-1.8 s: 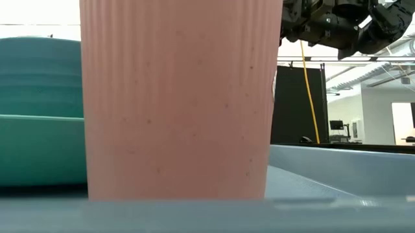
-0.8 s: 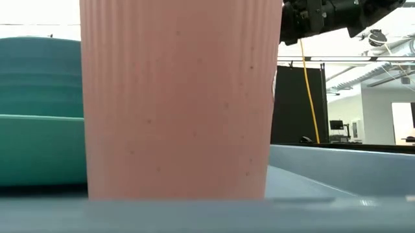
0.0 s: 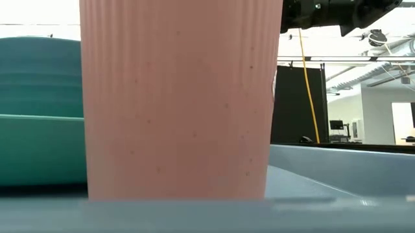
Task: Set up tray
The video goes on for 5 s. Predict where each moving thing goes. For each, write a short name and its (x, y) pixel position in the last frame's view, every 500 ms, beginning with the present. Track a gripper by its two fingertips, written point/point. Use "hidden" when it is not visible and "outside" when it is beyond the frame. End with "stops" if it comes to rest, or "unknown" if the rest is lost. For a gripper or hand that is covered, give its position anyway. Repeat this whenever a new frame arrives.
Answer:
left gripper: outside outside outside outside outside outside (113, 26)/(113, 26) (113, 39)/(113, 39) (113, 54)/(113, 54) (115, 63)/(115, 63) (125, 68)/(125, 68)
right gripper: (207, 23)/(207, 23) (198, 19)/(198, 19) (198, 18)/(198, 18) (198, 18)/(198, 18) (200, 31)/(200, 31) (206, 49)/(206, 49) (214, 62)/(214, 62) (219, 71)/(219, 71) (220, 76)/(220, 76) (220, 75)/(220, 75) (220, 65)/(220, 65)

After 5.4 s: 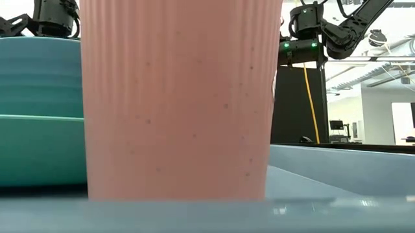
left gripper: (133, 68)/(133, 68) (145, 70)/(145, 70) (154, 72)/(154, 72) (157, 74)/(157, 74) (159, 74)/(159, 74) (141, 79)/(141, 79) (120, 74)/(120, 74) (113, 65)/(113, 65) (113, 58)/(113, 58) stops
right gripper: (220, 61)/(220, 61) (220, 61)/(220, 61) (220, 62)/(220, 62) (220, 63)/(220, 63) (221, 70)/(221, 70) (225, 83)/(225, 83) (240, 101)/(240, 101) (246, 103)/(246, 103) (240, 107)/(240, 107) (233, 120)/(233, 120) (233, 123)/(233, 123)

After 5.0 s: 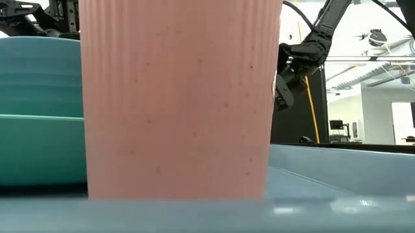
left gripper: (113, 55)/(113, 55) (113, 55)/(113, 55) (113, 55)/(113, 55) (113, 55)/(113, 55) (113, 54)/(113, 54) (113, 52)/(113, 52) (113, 50)/(113, 50) (111, 47)/(111, 47) stops
right gripper: (233, 123)/(233, 123) (233, 142)/(233, 142) (233, 142)/(233, 142) (233, 141)/(233, 141) (229, 125)/(229, 125) (225, 110)/(225, 110) (214, 107)/(214, 107) (198, 113)/(198, 113) (186, 116)/(186, 116) (181, 117)/(181, 117) (178, 120)/(178, 120)

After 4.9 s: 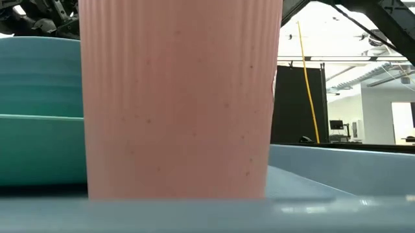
left gripper: (110, 45)/(110, 45) (110, 45)/(110, 45) (110, 45)/(110, 45) (110, 45)/(110, 45) (110, 45)/(110, 45) (110, 45)/(110, 45) (110, 45)/(110, 45) (110, 45)/(110, 45) (111, 49)/(111, 49) (112, 54)/(112, 54) (114, 62)/(114, 62)
right gripper: (178, 120)/(178, 120) (178, 122)/(178, 122) (178, 133)/(178, 133) (178, 138)/(178, 138) (178, 141)/(178, 141) (178, 141)/(178, 141) (178, 139)/(178, 139) (178, 124)/(178, 124) (188, 110)/(188, 110) (201, 97)/(201, 97) (214, 86)/(214, 86)

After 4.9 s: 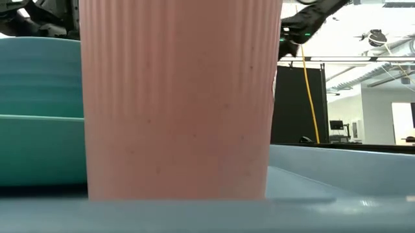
left gripper: (113, 58)/(113, 58) (117, 78)/(117, 78) (123, 104)/(123, 104) (126, 116)/(126, 116) (126, 119)/(126, 119) (126, 120)/(126, 120) (126, 120)/(126, 120) (126, 120)/(126, 120) (126, 120)/(126, 120) (128, 111)/(128, 111) (132, 89)/(132, 89)
right gripper: (211, 87)/(211, 87) (227, 81)/(227, 81) (230, 87)/(230, 87) (230, 87)/(230, 87) (231, 90)/(231, 90) (231, 91)/(231, 91) (231, 91)/(231, 91) (231, 91)/(231, 91) (231, 91)/(231, 91) (230, 87)/(230, 87) (226, 76)/(226, 76)

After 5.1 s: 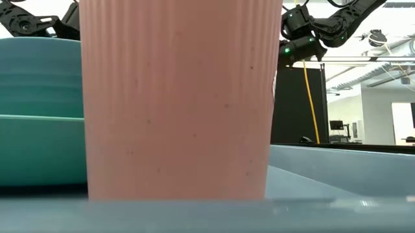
left gripper: (133, 84)/(133, 84) (126, 53)/(126, 53) (118, 22)/(118, 22) (109, 19)/(109, 19) (100, 23)/(100, 23) (91, 26)/(91, 26) stops
right gripper: (226, 74)/(226, 74) (255, 44)/(255, 45) (285, 14)/(285, 16) (297, 14)/(297, 17) (304, 23)/(304, 25) (312, 31)/(312, 34) stops

